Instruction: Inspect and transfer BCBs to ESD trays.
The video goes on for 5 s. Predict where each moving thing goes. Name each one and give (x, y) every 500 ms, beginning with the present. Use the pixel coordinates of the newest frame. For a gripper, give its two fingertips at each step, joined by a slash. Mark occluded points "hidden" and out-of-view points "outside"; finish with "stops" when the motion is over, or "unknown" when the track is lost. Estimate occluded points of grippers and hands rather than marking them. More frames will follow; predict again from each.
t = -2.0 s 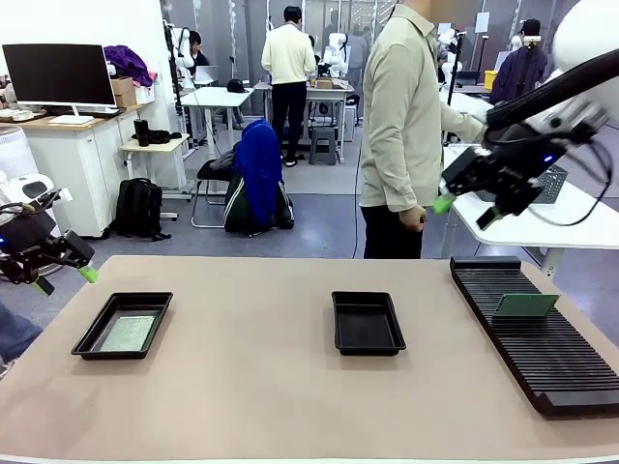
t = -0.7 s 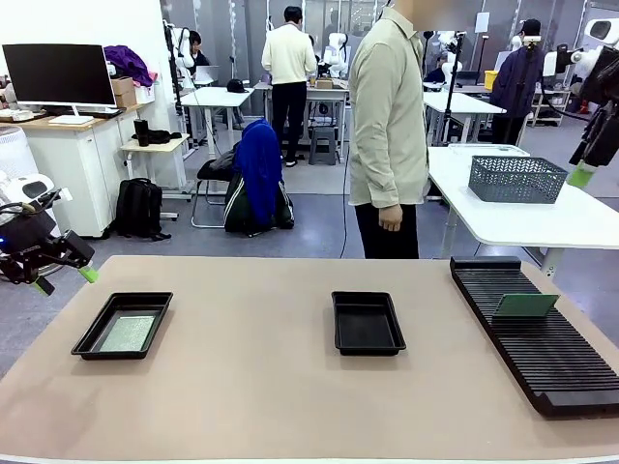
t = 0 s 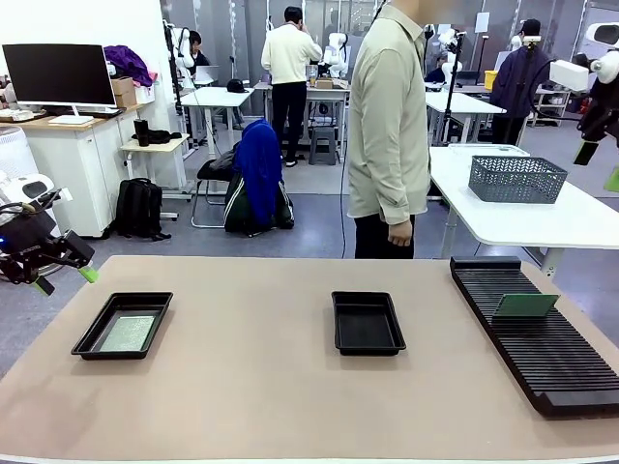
robot's right gripper: (579, 166)/(611, 190) (591, 166)/outside (591, 165)/outside (591, 165)/outside (588, 177)/outside (579, 202)/(614, 232) (565, 223)/(595, 256) (551, 241)/(577, 275) (541, 253)/(565, 287) (536, 262)/(558, 296) (529, 269)/(549, 302)

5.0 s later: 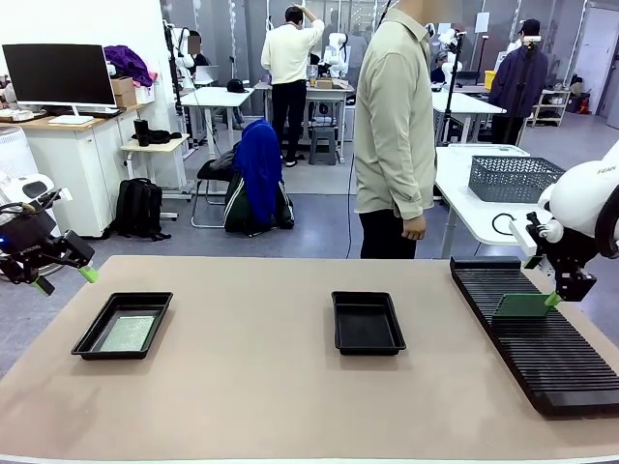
robot's right gripper: (529, 269)/(549, 302) (524, 277)/(543, 310) (521, 281)/(539, 313) (521, 282)/(540, 313) (520, 284)/(537, 312) (522, 289)/(536, 312) (522, 292)/(533, 311) (524, 296)/(532, 310) (526, 299)/(531, 307) (528, 300)/(530, 304) (530, 302)/(530, 302)

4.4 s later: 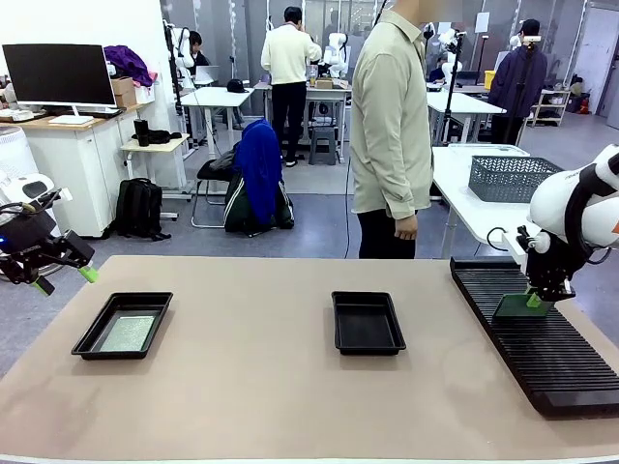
green circuit board: (525, 305) (527, 304) (528, 302) (530, 301) (550, 277) (576, 238) (602, 198) (614, 175) (609, 172) (599, 176) (588, 179)
robot's right gripper: (528, 299)/(531, 304) (530, 302)/(530, 302) (530, 301)/(530, 302) (534, 297)/(535, 297) (554, 273)/(555, 274) (583, 236)/(584, 237) (611, 189)/(611, 189) outside outside outside (615, 168)/(616, 168)

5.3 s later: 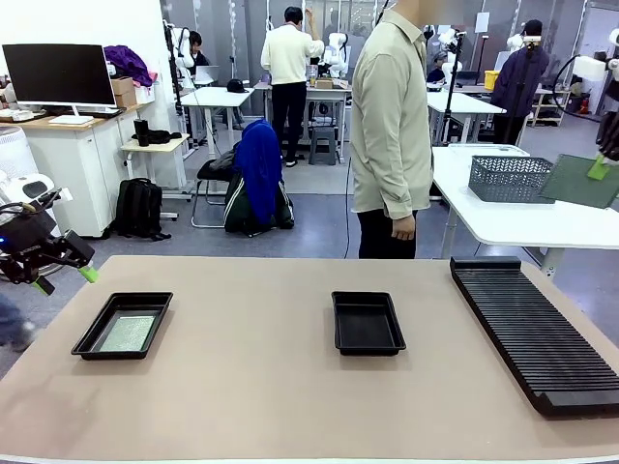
green circuit board: (582, 181) (529, 197) (476, 213) (437, 236) (404, 255) (380, 273) (368, 287) (364, 298) (363, 305) (360, 314) (359, 315)
robot's right gripper: (587, 178)/(587, 178) (525, 191)/(525, 191) (476, 210)/(476, 210) (442, 232)/(442, 232) (409, 251)/(408, 251) (384, 269)/(383, 269) (372, 284)/(371, 284) (368, 298)/(367, 298) (367, 304)/(366, 303) (364, 311)/(364, 311) (364, 312)/(363, 311)

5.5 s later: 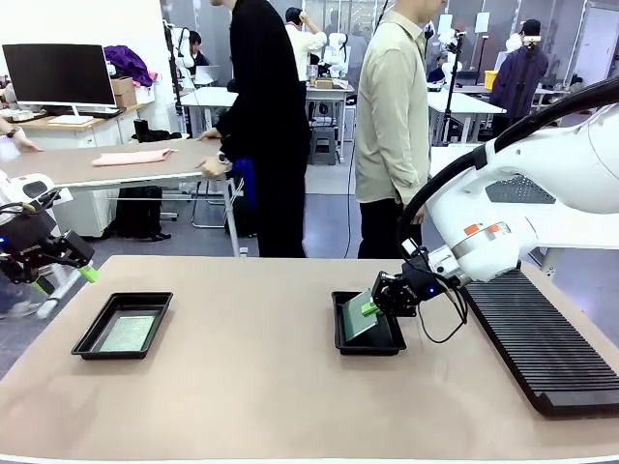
green circuit board: (359, 315) (359, 318) (361, 320) (364, 329) stops
robot's right gripper: (364, 313)/(363, 312) (365, 315)/(358, 308) (373, 315)/(359, 303) (386, 315)/(362, 298) (399, 310)/(366, 292) (408, 311)/(372, 294) (415, 308)/(377, 294) stops

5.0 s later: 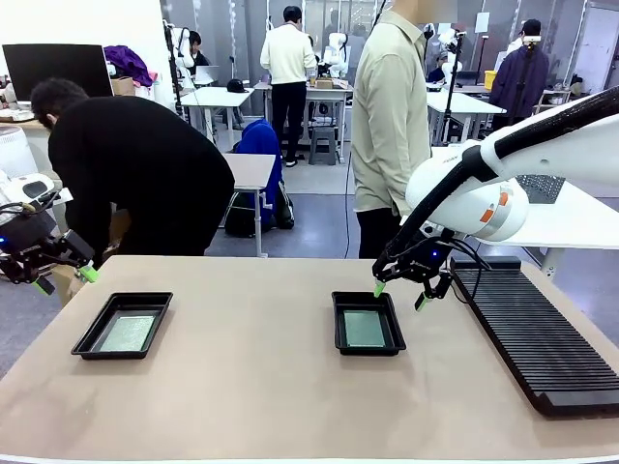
robot's left gripper: (93, 281)/(54, 292) (107, 265)/(66, 277) (149, 251)/(104, 261) (199, 243)/(151, 250) (244, 241)/(197, 245) (287, 253)/(242, 257) (318, 263)/(274, 265) (338, 279)/(295, 279) (349, 293)/(307, 293) (354, 303)/(313, 302) (352, 307)/(312, 306)
robot's right gripper: (415, 308)/(377, 294) (421, 304)/(385, 286) (447, 304)/(415, 281) (469, 306)/(441, 280) (483, 306)/(459, 278) (495, 310)/(476, 280) stops

